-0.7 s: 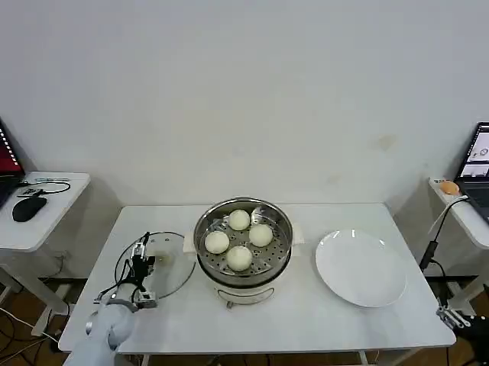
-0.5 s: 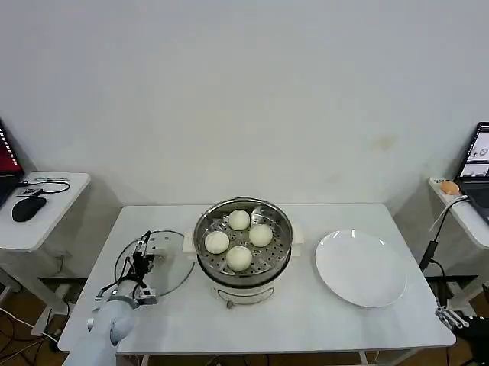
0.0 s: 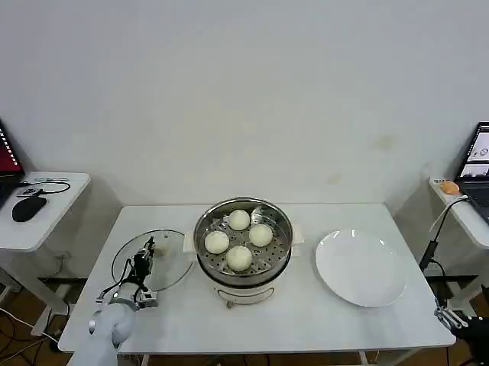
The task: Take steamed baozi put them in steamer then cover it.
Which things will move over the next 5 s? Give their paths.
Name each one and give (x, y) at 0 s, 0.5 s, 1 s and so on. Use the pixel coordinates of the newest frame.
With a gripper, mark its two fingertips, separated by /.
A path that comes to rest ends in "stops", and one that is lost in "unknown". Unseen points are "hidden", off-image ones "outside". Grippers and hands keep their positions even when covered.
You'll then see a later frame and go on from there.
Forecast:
glass lid with white handle: (152, 261) (134, 250) (127, 241) (163, 236) (200, 231) (233, 226) (242, 231) (243, 234) stops
robot's left gripper: (157, 241)/(157, 241) (147, 235)/(147, 235) (121, 218)/(121, 218) (147, 199)/(147, 199) (201, 208)/(201, 208) (237, 202)/(237, 202) (249, 206)/(249, 206) (249, 209)/(249, 209) (250, 211)/(250, 211) (250, 203)/(251, 222) (250, 202)/(251, 221)
robot's right gripper: (442, 280)/(483, 281) (435, 278)/(475, 279) (424, 277)/(462, 277) (411, 278)/(446, 276) (396, 278)/(429, 275) (387, 283)/(419, 279) (381, 283)/(412, 279) (379, 284)/(410, 280) (377, 285)/(408, 280) stops

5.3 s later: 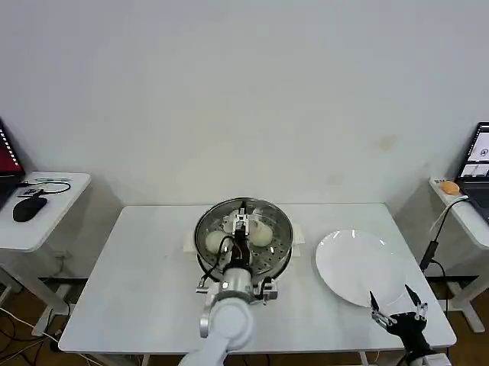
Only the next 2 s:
robot's left gripper: (249, 203)/(251, 223) (229, 205)/(237, 225) (168, 222)/(199, 236) (118, 256)/(152, 259) (110, 273)/(144, 274)
robot's right gripper: (373, 287)/(403, 282) (374, 290)/(404, 285) (369, 293)/(399, 287) (363, 290)/(393, 286) (356, 290)/(386, 286)

